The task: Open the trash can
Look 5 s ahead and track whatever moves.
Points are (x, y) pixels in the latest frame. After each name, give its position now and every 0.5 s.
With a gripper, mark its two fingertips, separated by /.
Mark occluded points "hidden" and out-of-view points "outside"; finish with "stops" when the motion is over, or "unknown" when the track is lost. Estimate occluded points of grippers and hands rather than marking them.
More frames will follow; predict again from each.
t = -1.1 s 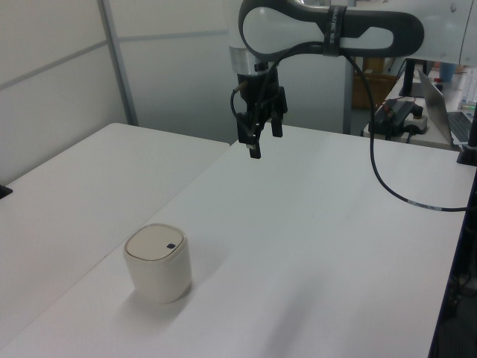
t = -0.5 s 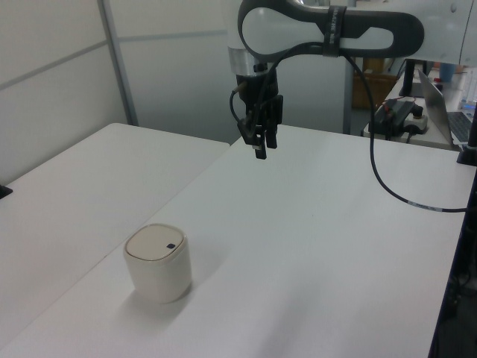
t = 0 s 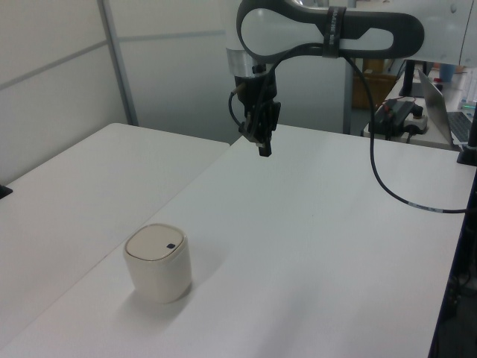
cream trash can lid: (154, 242) (154, 242) (154, 242) (154, 242) (154, 243) (153, 242) (144, 231) (135, 220) stops
gripper: (266, 155)/(266, 155) (232, 186)/(232, 186) (188, 205)/(188, 205) (168, 226)/(168, 226) (165, 246)/(165, 246) (164, 247)/(164, 247) (152, 224)/(151, 224) (174, 184)/(174, 184) (246, 154)/(245, 154) (269, 148)/(265, 152) (275, 141)/(259, 158)

